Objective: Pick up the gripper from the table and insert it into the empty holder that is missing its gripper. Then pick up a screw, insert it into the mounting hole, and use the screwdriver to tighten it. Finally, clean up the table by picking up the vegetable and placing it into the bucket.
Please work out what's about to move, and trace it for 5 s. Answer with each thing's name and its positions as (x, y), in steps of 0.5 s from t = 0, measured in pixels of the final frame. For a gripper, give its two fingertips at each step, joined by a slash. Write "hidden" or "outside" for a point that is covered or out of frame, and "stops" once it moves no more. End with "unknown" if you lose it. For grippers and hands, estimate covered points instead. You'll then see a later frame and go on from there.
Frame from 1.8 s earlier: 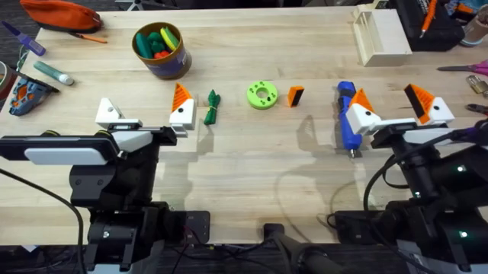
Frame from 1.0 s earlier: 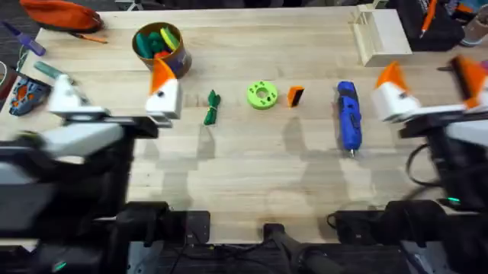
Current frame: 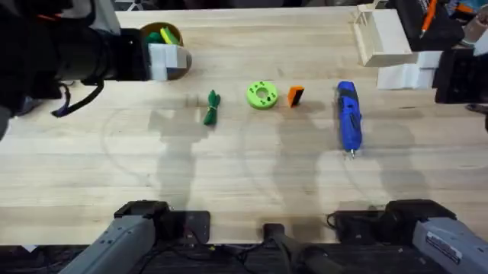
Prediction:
left gripper: (88, 59)/(174, 52) (145, 87)/(207, 86) (174, 103)/(226, 106) (182, 107)/(230, 114) (188, 97)/(224, 103) (195, 83)/(217, 88) (143, 79)/(193, 76) (75, 77)/(165, 64) (8, 76)/(137, 52) (3, 55)/(130, 35) (22, 34)/(142, 13)

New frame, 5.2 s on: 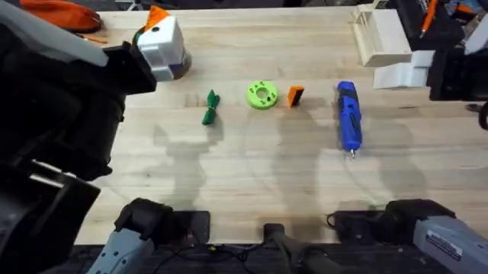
left gripper: (37, 29)/(152, 5) (62, 26)/(165, 11) (87, 40)/(183, 36) (106, 59)/(193, 57) (124, 78)/(203, 78) (165, 82)/(236, 110) (184, 92)/(246, 129) (197, 104)/(252, 144) (206, 109)/(256, 159) (213, 114)/(259, 170) (214, 115)/(259, 172)

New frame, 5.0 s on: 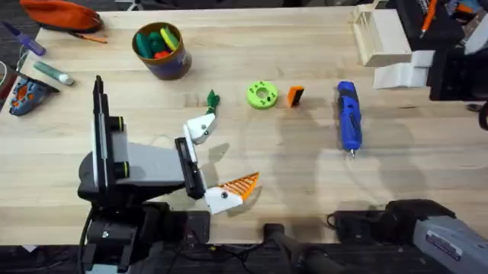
right gripper: (384, 76)/(464, 76) (384, 76)/(464, 76) (384, 76)/(464, 76) (359, 81)/(428, 74) (334, 86)/(392, 72) (305, 89)/(353, 74) (293, 91)/(338, 77) (282, 94)/(323, 83) (279, 96)/(312, 88) (285, 95)/(307, 92) (291, 94)/(303, 93)

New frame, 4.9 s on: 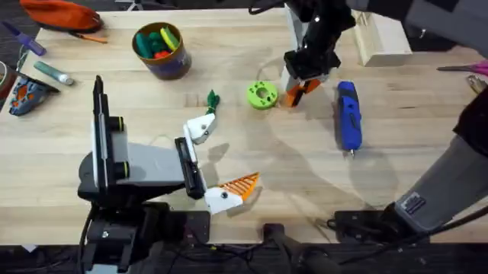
orange gripper finger with black pad: (295, 96) (296, 95) (300, 68) (293, 70) (279, 89) (265, 109) (258, 120) (255, 125) (253, 130) (248, 135) (240, 136)
right gripper: (290, 94)/(303, 93) (294, 94)/(302, 93) (296, 69)/(302, 72) (292, 71)/(297, 75) (284, 91)/(288, 95) (275, 111)/(280, 115) (270, 122)/(274, 125) (267, 126)/(271, 130) (264, 131)/(268, 135) (259, 134)/(263, 139) (251, 135)/(255, 139)

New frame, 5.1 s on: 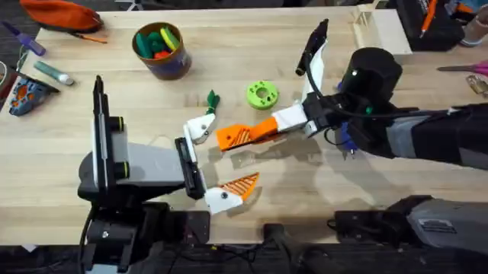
orange gripper finger with black pad: (238, 136) (236, 136) (234, 133) (232, 133) (229, 134) (229, 133) (227, 132) (224, 130) (219, 129) (215, 128) (214, 128)
right gripper: (249, 135)/(254, 139) (247, 135)/(252, 139) (245, 131)/(250, 136) (243, 132)/(248, 136) (240, 132)/(245, 137) (239, 131)/(244, 136) (237, 129)/(241, 135) (233, 127)/(238, 133) (228, 125)/(234, 132) (225, 124)/(230, 131) (224, 123)/(229, 131)

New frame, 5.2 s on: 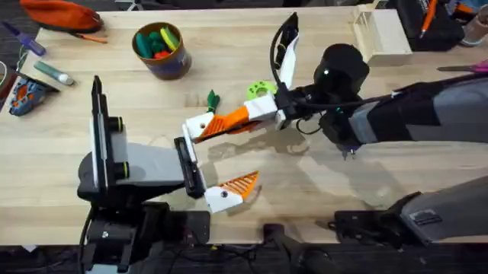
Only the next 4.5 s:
left gripper: (213, 113)/(258, 170) (212, 113)/(258, 170) (223, 119)/(258, 171) (234, 125)/(259, 172) (243, 129)/(259, 173) stops
right gripper: (223, 123)/(229, 131) (222, 123)/(227, 130) (219, 120)/(230, 130) (216, 118)/(233, 130) (219, 114)/(242, 125) (243, 102)/(273, 105) (267, 90)/(304, 84) (283, 82)/(326, 68) (271, 89)/(312, 72) (260, 95)/(299, 78)

